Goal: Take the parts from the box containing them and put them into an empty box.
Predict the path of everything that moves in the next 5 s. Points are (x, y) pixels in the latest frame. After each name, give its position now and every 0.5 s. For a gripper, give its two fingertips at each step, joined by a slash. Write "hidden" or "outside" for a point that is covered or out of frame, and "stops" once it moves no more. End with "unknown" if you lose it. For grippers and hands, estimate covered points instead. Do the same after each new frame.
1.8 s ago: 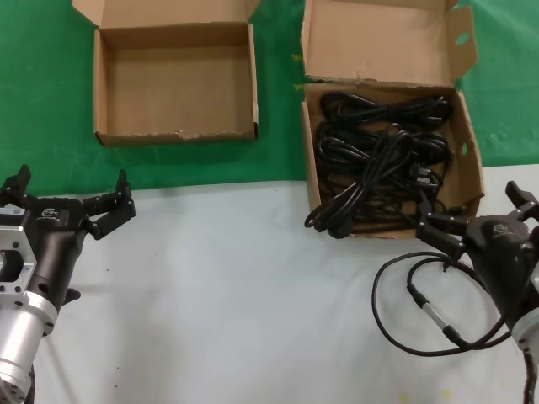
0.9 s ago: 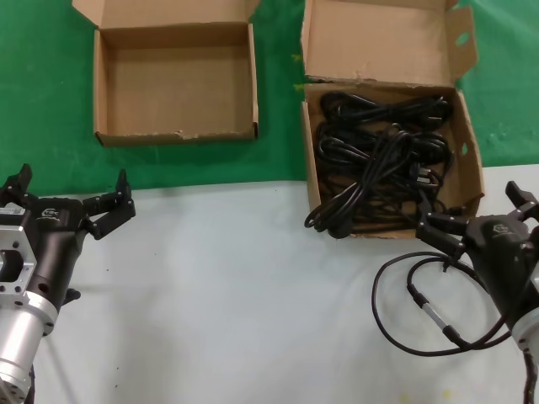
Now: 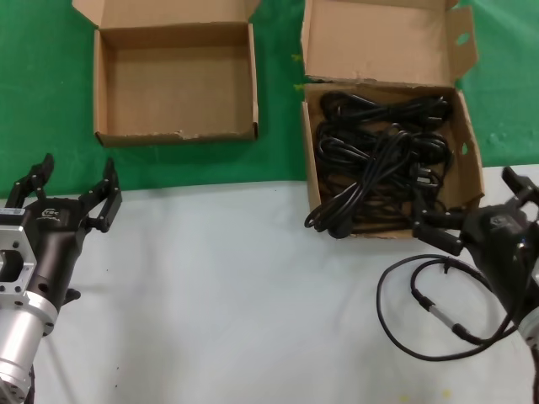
bundled black power cable: (365, 181) (365, 181) (365, 181) (365, 181) (358, 180) (347, 178) (343, 163) (283, 57) (193, 51) (186, 86) (184, 99)
left gripper: (50, 155)/(110, 159) (62, 154)/(99, 157) (74, 153)/(89, 154) (78, 153)/(84, 153) stops
right gripper: (417, 189)/(505, 168) (402, 211)/(452, 162) (388, 233)/(399, 156) (365, 228)/(359, 157) (351, 205)/(350, 166) (346, 187)/(348, 174) (339, 176)/(340, 163) (278, 66)/(280, 53) (193, 60)/(195, 47) (198, 57)/(187, 22) (243, 52)/(257, 5)

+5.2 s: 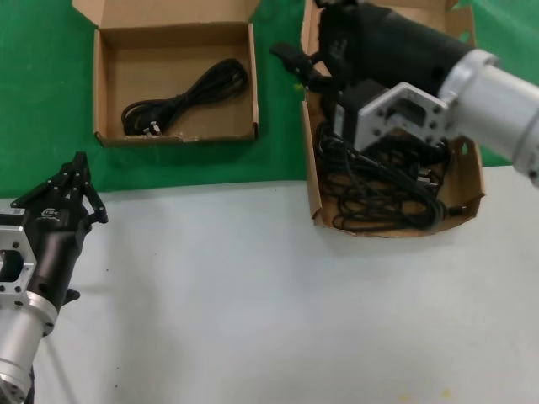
left gripper: (78, 153)/(84, 153) (75, 153)/(88, 154) (57, 158)/(100, 160) (38, 163)/(112, 166) (24, 167)/(119, 171) (21, 170)/(119, 173) stops
right gripper: (271, 49)/(307, 0) (290, 69)/(344, 0) (306, 88)/(372, 17) (322, 108)/(400, 35) (349, 134)/(435, 67) (391, 166)/(478, 129) (412, 184)/(500, 166) (415, 187)/(504, 172) stops

